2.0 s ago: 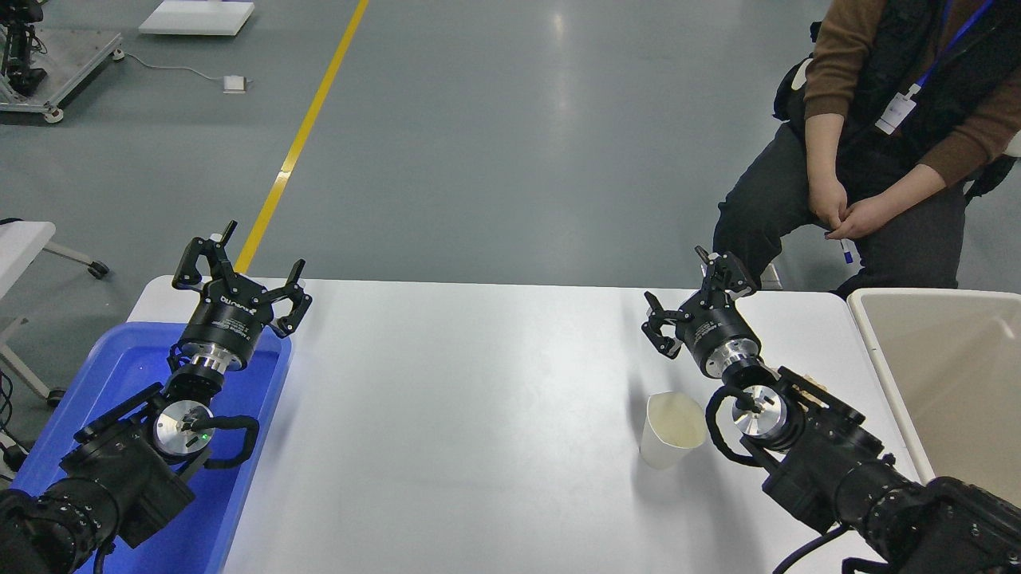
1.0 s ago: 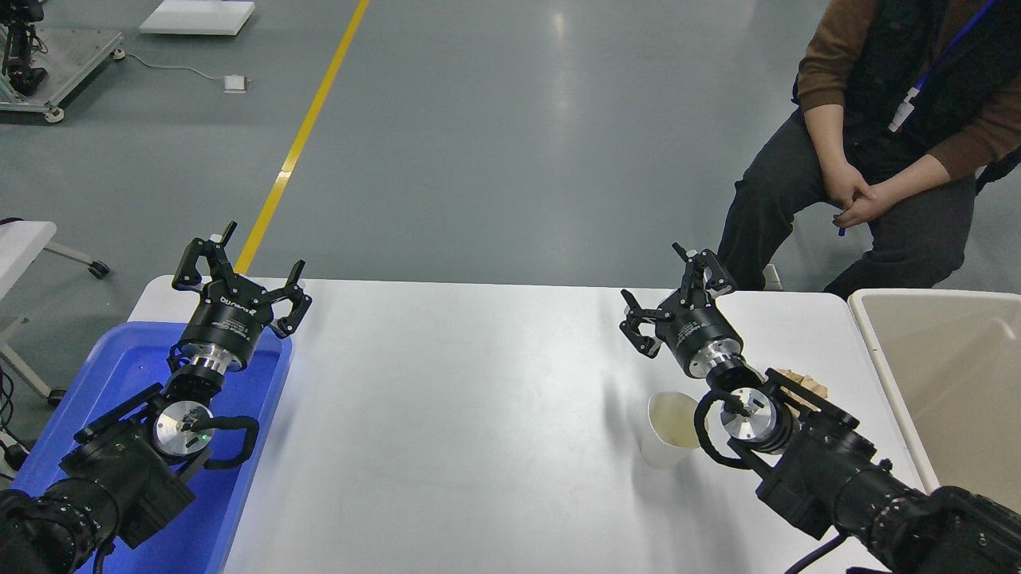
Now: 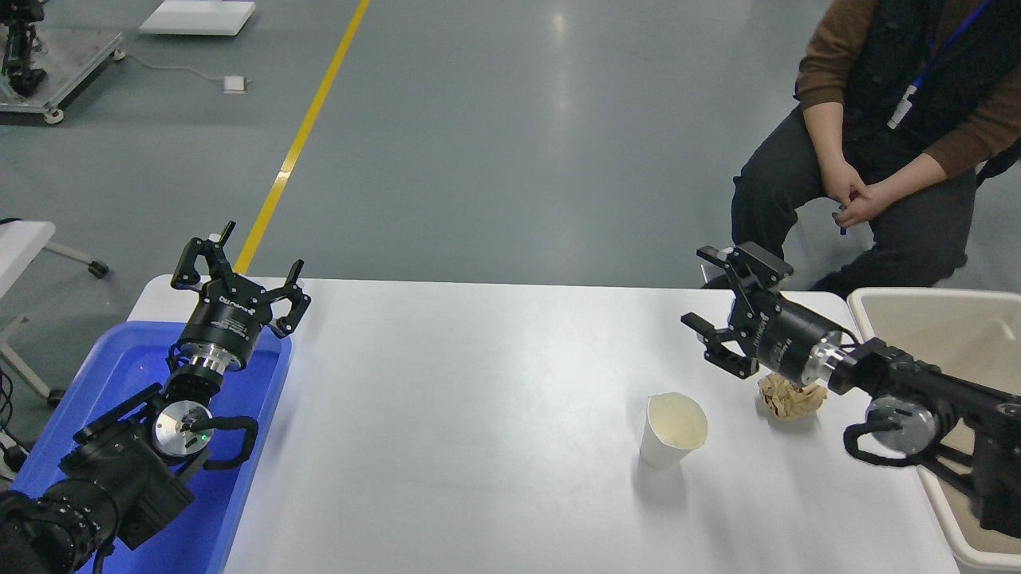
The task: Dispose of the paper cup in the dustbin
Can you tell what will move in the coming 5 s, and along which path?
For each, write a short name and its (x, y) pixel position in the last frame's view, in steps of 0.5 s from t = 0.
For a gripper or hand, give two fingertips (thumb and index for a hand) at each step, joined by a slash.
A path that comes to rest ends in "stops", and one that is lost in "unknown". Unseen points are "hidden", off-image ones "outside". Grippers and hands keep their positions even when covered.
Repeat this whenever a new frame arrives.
white paper cup: (673, 429) (673, 429) (673, 429) (673, 429) (673, 429) (673, 429) (673, 429) (675, 428) (683, 425) (711, 383) (750, 317)
white pen with blue cap: (844, 220) (844, 220) (844, 220) (844, 220) (844, 220) (840, 221) (824, 227) (826, 228) (826, 228) (817, 226) (833, 222)
left hand: (866, 196)/(847, 207) (866, 196)/(847, 207) (866, 196)/(847, 207) (866, 196)/(847, 207) (865, 196)/(847, 207) (862, 198)/(846, 209) (852, 206)/(842, 217) stops
robot's right gripper: (705, 249)/(690, 309) (718, 309)/(741, 352) (709, 376)/(754, 385) (678, 399)/(728, 387) (671, 403)/(722, 386) (670, 420)/(722, 406) (674, 428)/(726, 414) (691, 427)/(691, 427) (695, 426)/(695, 426) (711, 385)/(711, 385) (765, 301)/(765, 301)

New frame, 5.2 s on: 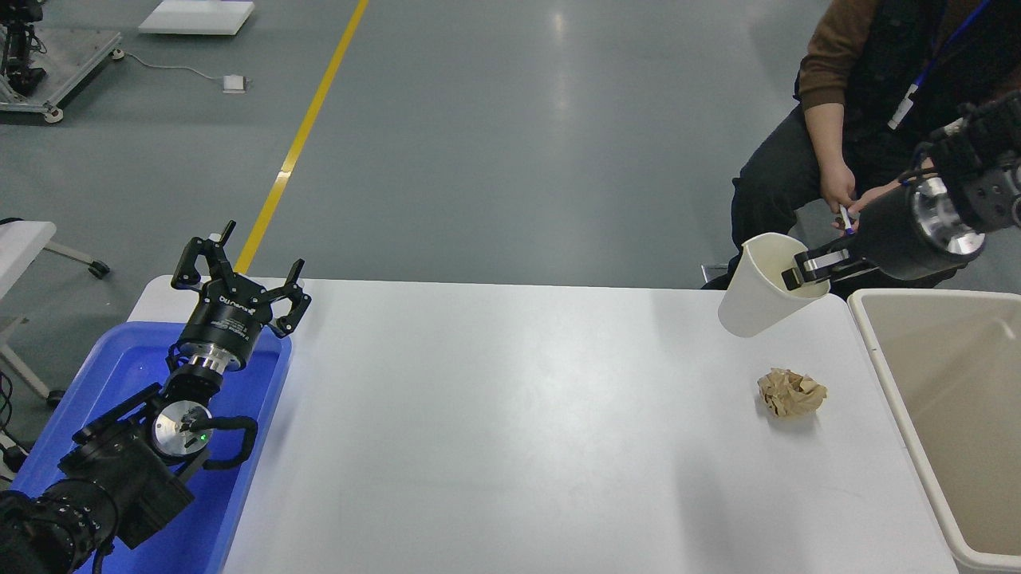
white paper cup: (769, 285) (832, 241) (951, 236) hidden hidden hidden hidden (1002, 427) (994, 442) hidden hidden
white pen with blue cap: (847, 220) hidden (860, 218) (871, 217) stops
robot's right gripper: (787, 274)/(787, 274) (852, 237)/(852, 237) (997, 239)/(997, 239) outside outside outside outside outside (1019, 438)/(1006, 501) outside outside/(1004, 375)

